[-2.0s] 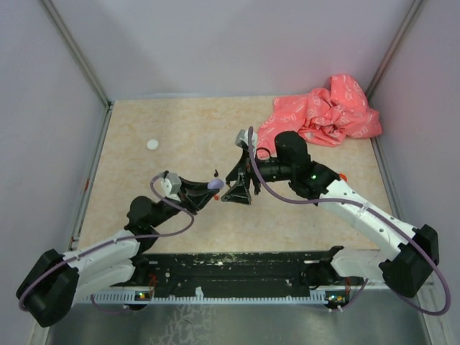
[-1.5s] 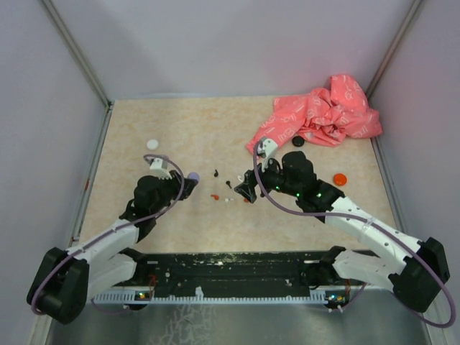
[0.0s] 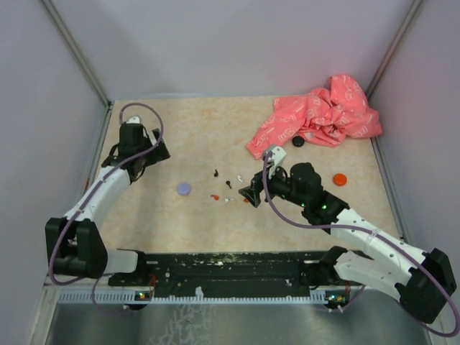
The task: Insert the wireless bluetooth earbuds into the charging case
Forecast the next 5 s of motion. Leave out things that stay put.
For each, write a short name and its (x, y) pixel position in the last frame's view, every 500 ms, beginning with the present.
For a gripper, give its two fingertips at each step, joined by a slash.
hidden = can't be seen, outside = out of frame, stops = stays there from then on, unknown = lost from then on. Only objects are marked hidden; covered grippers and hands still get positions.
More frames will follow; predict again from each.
white charging case: hidden hidden hidden hidden hidden hidden hidden (206, 162) (220, 171) (226, 174) (227, 175)
robot's left gripper: (143, 160)/(165, 152) (134, 146)/(155, 143) (141, 144)/(159, 147) (150, 143)/(160, 146) (150, 145)/(161, 148) (152, 146)/(161, 149) (167, 143)/(177, 147) (195, 150)/(205, 158) (220, 166)/(228, 178) (226, 168)/(234, 181) (227, 169)/(235, 182)
robot's right gripper: (240, 189)/(255, 175) (239, 191)/(254, 176) (238, 193)/(253, 179) (238, 194)/(253, 180) (238, 196)/(253, 182) (238, 196)/(253, 182) (237, 186)/(255, 171) (241, 181)/(261, 167) (234, 175)/(252, 162) (228, 176)/(241, 168) (228, 175)/(231, 173)

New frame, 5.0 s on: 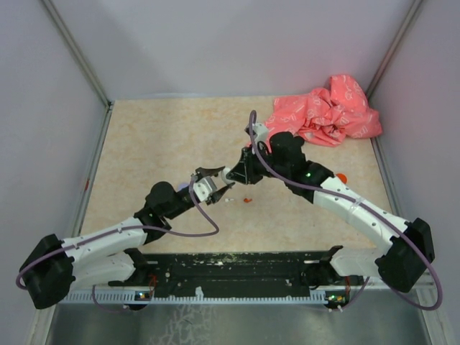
white charging case: (227, 175) (234, 174) (231, 183) (229, 188) (226, 190) (224, 192) (224, 192) (224, 194) (226, 196) (226, 194) (226, 191)
robot's left gripper: (227, 169)/(235, 182) (222, 169)/(234, 188) (220, 176)/(225, 194) (223, 187)/(222, 201) (226, 192)/(225, 200) (226, 193)/(226, 199) (225, 192)/(226, 199) (226, 196)/(226, 198) stops
robot's right gripper: (228, 175)/(231, 173) (235, 173)/(238, 171) (234, 183)/(235, 179) (232, 189)/(232, 184) (227, 192)/(227, 188) (226, 194)/(226, 189) (226, 194)/(226, 189) (227, 194)/(227, 189) (229, 197)/(229, 192) (230, 194)/(231, 188) (233, 179)/(237, 169)

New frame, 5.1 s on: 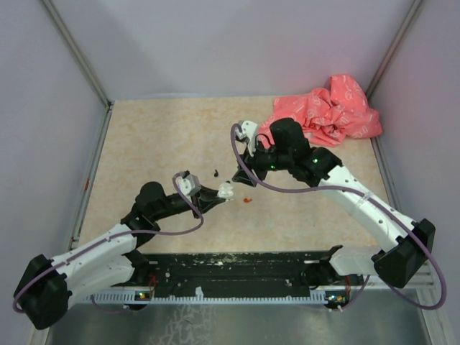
white charging case: (226, 190) (210, 190) (199, 190) (196, 187) (193, 185) (200, 190) (204, 187) (198, 184) stops
robot's left gripper: (224, 195)/(225, 198) (204, 192)/(207, 194) (198, 194)/(200, 195) (194, 191)/(196, 192) (193, 190)/(196, 192) (199, 194)/(201, 196) (204, 192)/(206, 195) (196, 187)/(199, 189) stops
robot's right gripper: (233, 178)/(238, 167) (236, 188)/(243, 180) (228, 200)/(233, 193) (224, 200)/(228, 193) (226, 204)/(229, 198) (229, 202)/(230, 199) (228, 185)/(229, 183) (228, 189)/(233, 184) (233, 201)/(239, 194) (238, 196)/(244, 190) (240, 185)/(247, 180)

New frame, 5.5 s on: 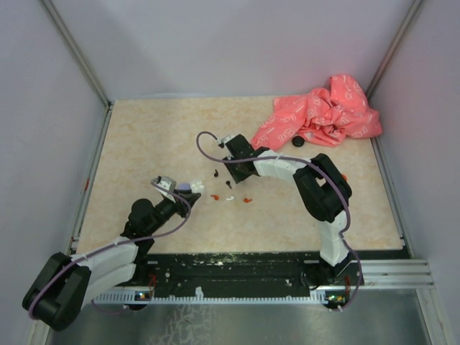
white charging case: (197, 187) (198, 188) (199, 188) (205, 187) (212, 185) (216, 181) (215, 181) (213, 183) stops
white earbud: hidden hidden (239, 181) hidden hidden (223, 167) (216, 172) (212, 175) (209, 178) (209, 178) hidden
robot's left gripper: (197, 191)/(199, 193) (198, 192)/(200, 194) (199, 193)/(201, 194) (203, 193)/(205, 195) (212, 189)/(213, 192) (215, 184)/(216, 187) stops
robot's right gripper: (236, 179)/(242, 175) (237, 179)/(241, 177) (237, 178)/(240, 176) (240, 177)/(243, 175) (233, 158)/(236, 156) (222, 167)/(224, 164) (214, 172)/(216, 169) (211, 176)/(212, 172) (209, 181)/(210, 177) stops

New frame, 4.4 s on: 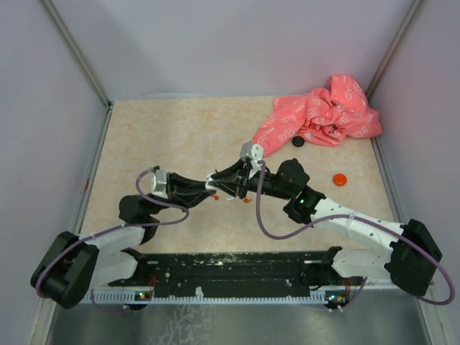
white charging case: (212, 183) (212, 183) (211, 183) (212, 185) (215, 188) (212, 182) (204, 178) (199, 176) stops
robot's left gripper: (214, 185)/(215, 188) (213, 185)/(214, 188) (213, 186)/(214, 189) (216, 187)/(216, 191) (219, 192)/(219, 196) (214, 186)/(215, 189) (201, 180)/(203, 181) stops
robot's right gripper: (209, 181)/(210, 177) (210, 181)/(211, 177) (210, 185)/(212, 178) (208, 188)/(210, 180) (206, 194)/(208, 183) (209, 184)/(213, 173) (225, 185)/(233, 178) (231, 200)/(239, 196) (231, 198)/(237, 196) (225, 197)/(230, 195) (224, 198)/(229, 196)

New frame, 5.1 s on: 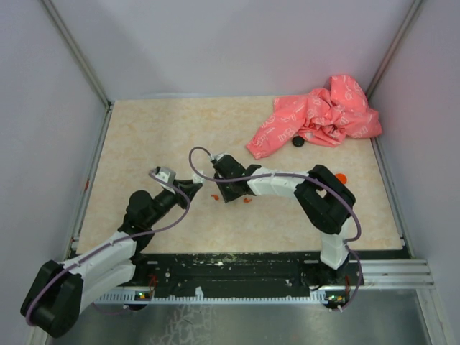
white charging case: (198, 177) (198, 177) (199, 176) (200, 178) (206, 179) (210, 181) hidden (211, 180) (211, 180) (211, 178) hidden
robot's left gripper: (199, 181)/(201, 183) (199, 181)/(201, 183) (199, 182)/(201, 183) (201, 182)/(203, 184) (210, 187)/(211, 190) stops
robot's right gripper: (225, 199)/(230, 196) (226, 198)/(230, 196) (227, 197)/(230, 196) (235, 182)/(238, 180) (234, 163)/(237, 161) (219, 177)/(221, 173) (213, 179)/(215, 175) (212, 181)/(214, 177) (212, 182)/(214, 178) (208, 189)/(212, 180) (209, 189)/(220, 171)

